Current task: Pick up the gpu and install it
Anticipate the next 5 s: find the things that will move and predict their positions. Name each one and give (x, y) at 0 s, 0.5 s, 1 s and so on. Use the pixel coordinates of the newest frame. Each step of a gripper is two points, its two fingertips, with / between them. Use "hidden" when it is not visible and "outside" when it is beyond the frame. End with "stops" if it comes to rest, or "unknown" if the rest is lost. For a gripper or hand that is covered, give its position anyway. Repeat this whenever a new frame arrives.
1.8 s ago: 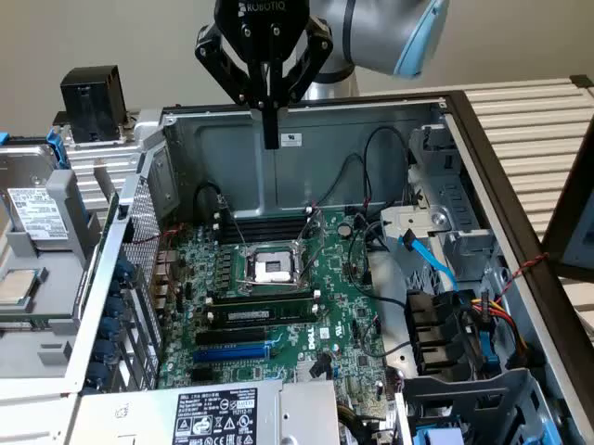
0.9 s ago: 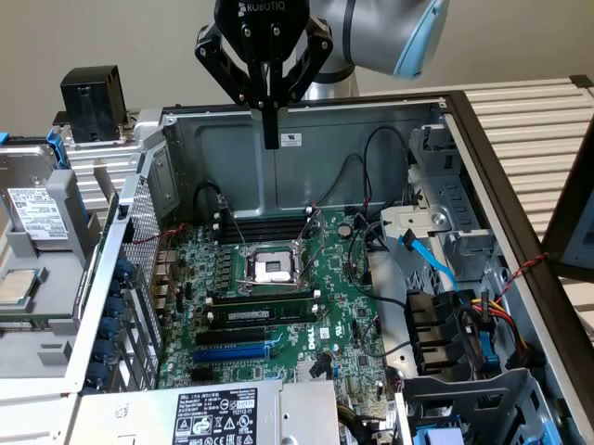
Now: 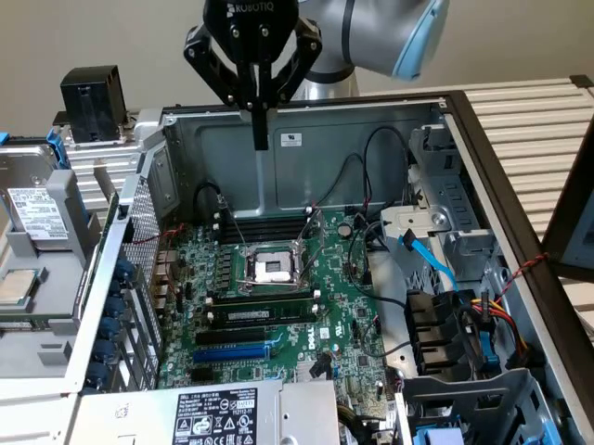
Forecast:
black Robotiq gripper: (258, 149)/(265, 149) (237, 151)/(244, 151) (215, 153)/(222, 153) (193, 155)/(200, 155) (171, 156)/(178, 156) (149, 158)/(156, 158) (126, 160)/(133, 159) (103, 162)/(110, 161) (81, 163)/(88, 163) (59, 166)/(66, 165) (36, 168)/(44, 168)

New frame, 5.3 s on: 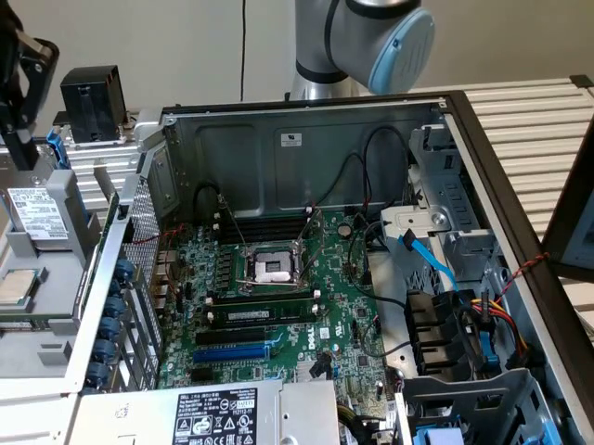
black Robotiq gripper: (22, 170)/(30, 169) (14, 171)/(21, 170) (10, 171)/(18, 170) (10, 171)/(18, 170) (11, 171)/(18, 170) (13, 173)/(21, 172) (15, 177)/(26, 175) (17, 181)/(30, 179) (19, 184)/(34, 183) (13, 188)/(44, 186) (12, 193)/(44, 190)

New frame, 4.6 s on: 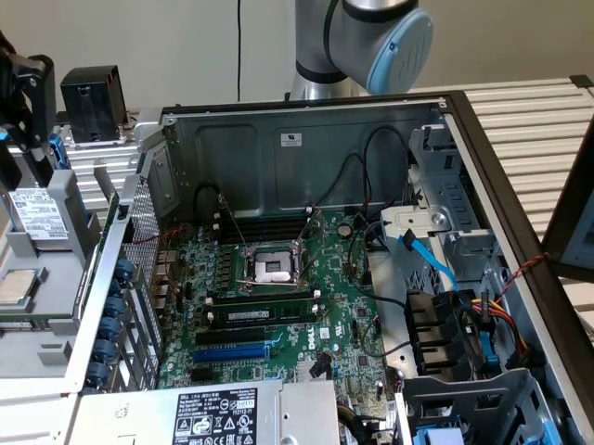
black Robotiq gripper: (12, 189)/(46, 186) (12, 194)/(44, 191) (15, 198)/(46, 195) (19, 201)/(50, 197) (23, 206)/(53, 203) (29, 215)/(58, 212) (35, 226)/(65, 222) (42, 233)/(72, 229) (48, 238)/(77, 234) (52, 241)/(81, 237) (55, 245)/(83, 242)

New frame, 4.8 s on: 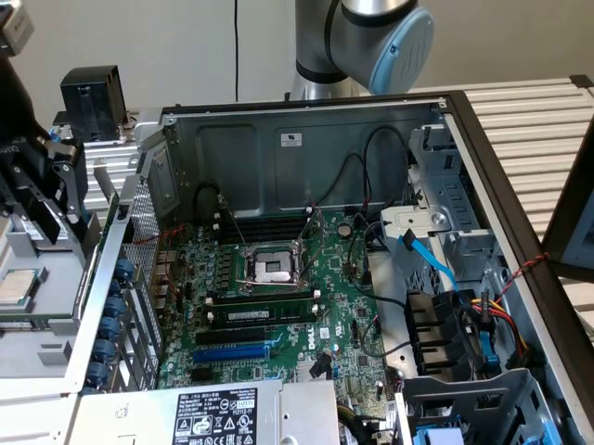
black Robotiq gripper: (54, 243)/(83, 239) (56, 249)/(84, 245) (58, 256)/(86, 252) (59, 262)/(88, 258) (62, 267)/(90, 263) (64, 269)/(92, 265) (65, 273)/(94, 267) (67, 276)/(96, 270) (70, 278)/(98, 273) (74, 280)/(100, 275) (77, 282)/(102, 278)

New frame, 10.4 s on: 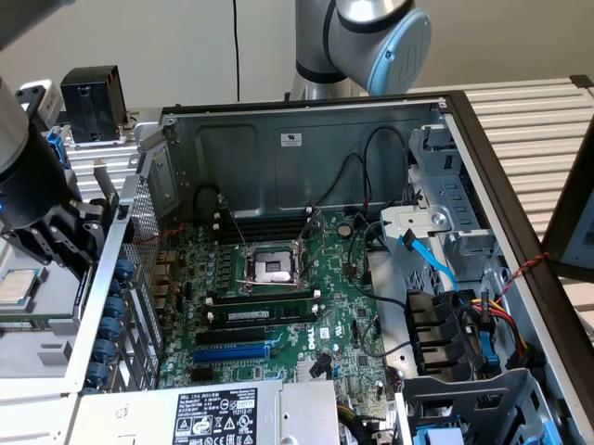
black Robotiq gripper: (81, 281)/(100, 277) (81, 281)/(100, 277) (82, 280)/(98, 277) (84, 279)/(94, 277) (84, 279)/(93, 278) (84, 280)/(93, 278) (82, 276)/(91, 275) (79, 271)/(88, 269) (75, 265)/(85, 263) (75, 264)/(87, 262) (75, 265)/(91, 265)

